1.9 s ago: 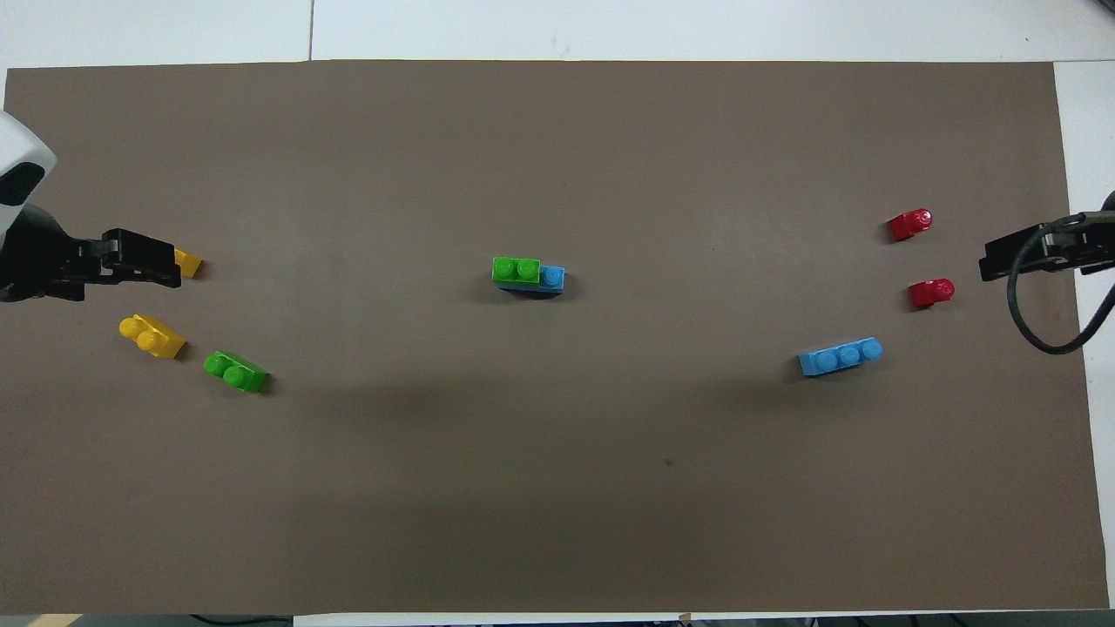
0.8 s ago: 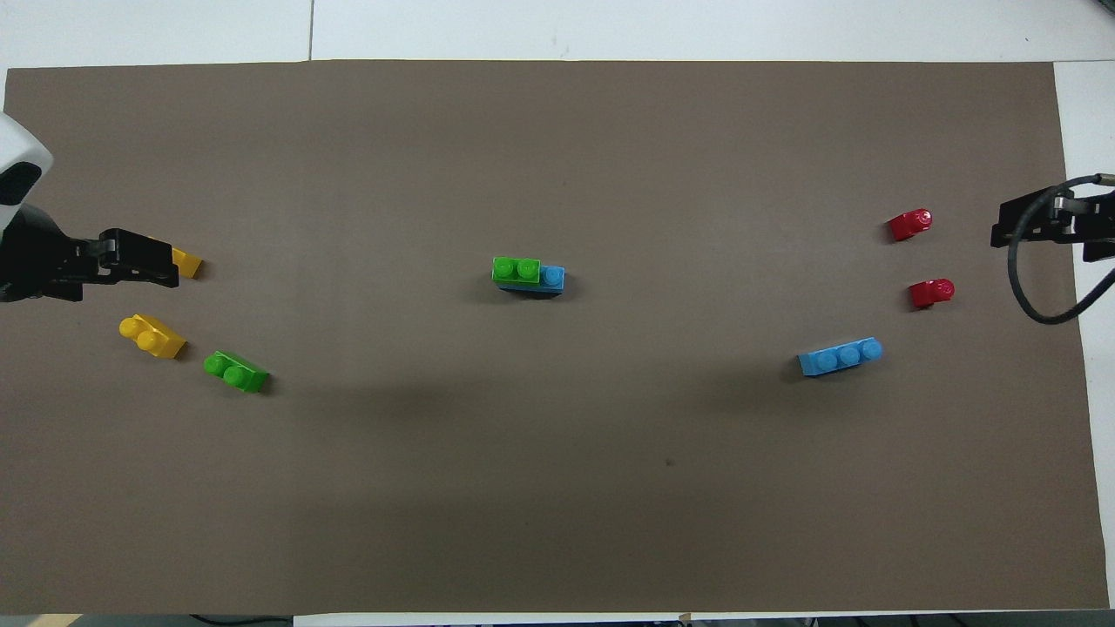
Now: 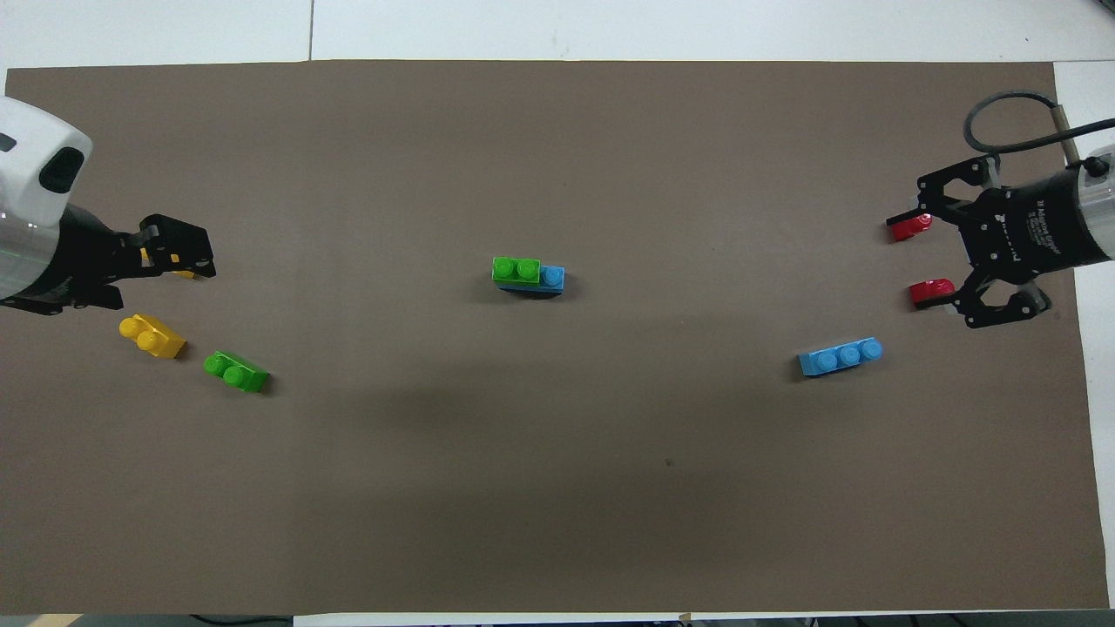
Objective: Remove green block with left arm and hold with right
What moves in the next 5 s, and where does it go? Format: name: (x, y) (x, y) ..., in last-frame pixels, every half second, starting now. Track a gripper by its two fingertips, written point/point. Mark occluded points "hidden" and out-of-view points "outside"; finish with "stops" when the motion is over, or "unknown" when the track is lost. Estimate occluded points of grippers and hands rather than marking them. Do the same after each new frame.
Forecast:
robot's left gripper: (202, 265)/(114, 295) (300, 261)/(243, 330) (375, 270)/(344, 349) (443, 251)/(432, 326) (467, 230)/(469, 299) (485, 219)/(493, 283) (490, 217)/(502, 280) (500, 233)/(512, 294) stops
robot's right gripper: (922, 298)/(894, 223) (798, 277)/(785, 204) (704, 284)/(693, 217) (643, 304)/(636, 241) (613, 312)/(608, 251) (583, 311)/(581, 253) (577, 302)/(575, 245) (561, 292)/(558, 234) (556, 295)/(553, 239) (556, 298)/(554, 243) (558, 300)/(556, 251)

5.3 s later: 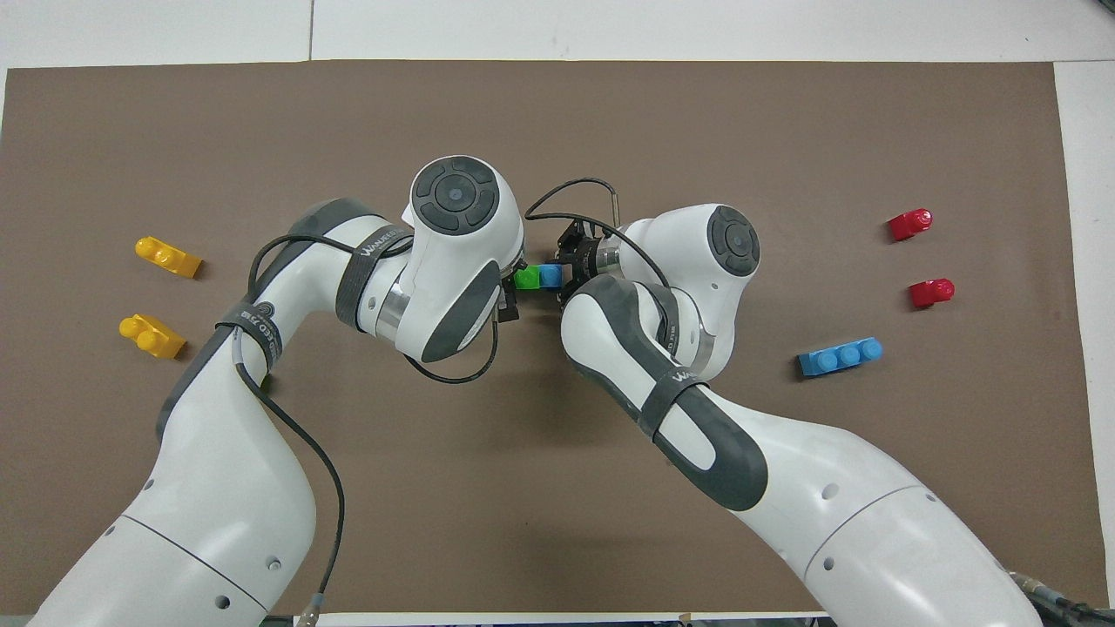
green block: (517, 277) (514, 277) (512, 272) (469, 260) (361, 252) (264, 257) (223, 265) (239, 266) stops
long blue block: (530, 279) (528, 277) (528, 276) (536, 269) (602, 246) (783, 213) (847, 268) (839, 265) (822, 265) stops
robot's left gripper: (495, 237)/(506, 298) (496, 240)/(507, 296) (502, 260)/(506, 284) (450, 249)/(453, 274) (343, 235)/(336, 259) (252, 240)/(238, 260) (224, 245)/(208, 263) (239, 246)/(226, 264) (236, 246)/(225, 265) (246, 232)/(216, 282) (209, 222)/(166, 277)
robot's right gripper: (554, 287)/(553, 264) (552, 286)/(551, 264) (552, 284)/(552, 262) (553, 284)/(552, 262) (618, 244)/(615, 220) (829, 225)/(822, 201) (863, 276)/(855, 253) (856, 275)/(850, 252) (840, 275)/(835, 253) (841, 278)/(835, 250) (869, 274)/(854, 213)

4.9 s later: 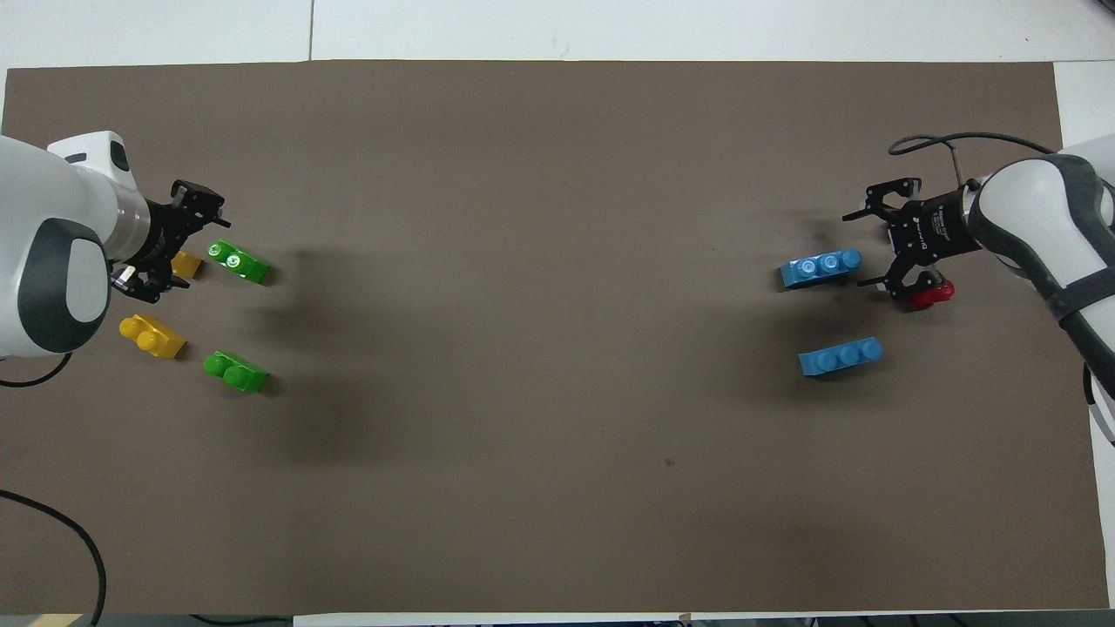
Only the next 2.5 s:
robot's left gripper: (219, 222)/(182, 278) (173, 241)/(97, 272) (167, 264)/(76, 279) (158, 273)/(64, 283) (157, 264)/(63, 275) (156, 263)/(62, 274)
robot's right gripper: (860, 281)/(846, 222) (908, 264)/(887, 198) (985, 257)/(937, 194) (1046, 245)/(959, 228) (1054, 245)/(962, 244) (1061, 246)/(966, 249)

